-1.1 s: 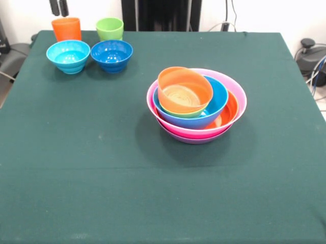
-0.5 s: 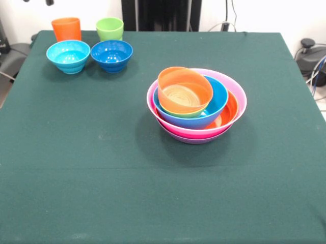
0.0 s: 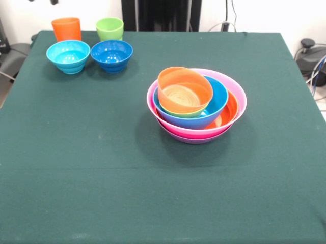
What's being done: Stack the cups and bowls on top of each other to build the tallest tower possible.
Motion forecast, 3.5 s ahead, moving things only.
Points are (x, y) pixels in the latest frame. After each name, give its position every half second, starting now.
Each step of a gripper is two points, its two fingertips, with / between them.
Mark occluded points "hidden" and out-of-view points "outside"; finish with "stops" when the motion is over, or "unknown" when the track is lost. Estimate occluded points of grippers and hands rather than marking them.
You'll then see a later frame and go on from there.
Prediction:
gripper: (54, 3)/outside (100, 18)/(81, 17) (127, 25)/(109, 26) (133, 16)/(115, 17) (138, 9)/(120, 10) (123, 18)/(105, 19) (69, 17)/(53, 16) (56, 14)/(40, 13)

